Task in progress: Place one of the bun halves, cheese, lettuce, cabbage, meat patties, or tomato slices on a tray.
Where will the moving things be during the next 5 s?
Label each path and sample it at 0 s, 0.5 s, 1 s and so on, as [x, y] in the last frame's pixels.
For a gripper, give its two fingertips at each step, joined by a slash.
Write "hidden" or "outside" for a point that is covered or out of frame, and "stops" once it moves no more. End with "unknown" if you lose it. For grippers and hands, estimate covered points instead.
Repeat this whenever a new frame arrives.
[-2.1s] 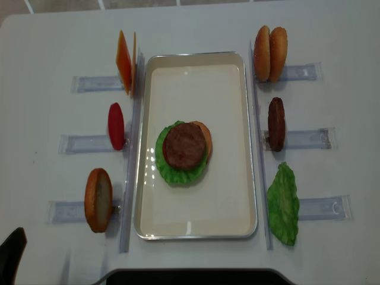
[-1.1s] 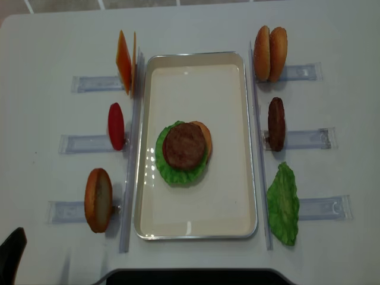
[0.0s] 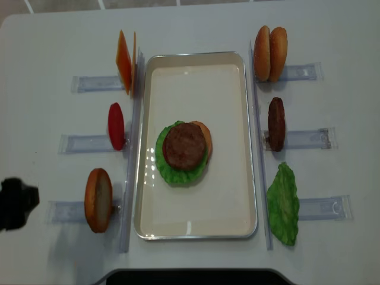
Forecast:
orange cheese slice: [134, 65] [134, 65] [134, 65] [134, 65] [134, 65] [134, 63] [133, 50] [132, 56] [134, 120] [179, 108] [187, 123]
black gripper: [8, 199]/[36, 194] [38, 105]/[68, 102] [57, 43]/[88, 39] [79, 43]/[109, 38] [105, 50]/[133, 46] [126, 54]/[151, 50] [127, 43]/[142, 41] [128, 51]/[133, 50] [132, 119]/[136, 117] [175, 110]/[179, 106] [182, 126]/[187, 122]

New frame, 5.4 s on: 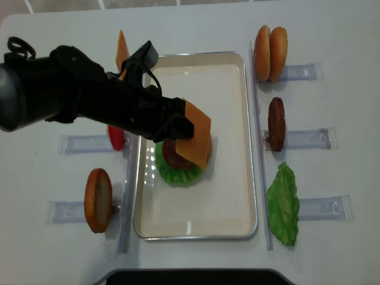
orange cheese slice: [193, 134] [191, 137] [189, 140] [186, 141] [186, 145] stops
black gripper: [188, 138]/[193, 134] [186, 140]/[190, 136] [183, 141]/[187, 138] [176, 142]/[181, 138] [158, 143]/[167, 139] [106, 87]/[132, 84] [54, 69]/[81, 66] [1, 77]/[30, 72] outside [0, 228]/[7, 224] [0, 229]/[6, 225]

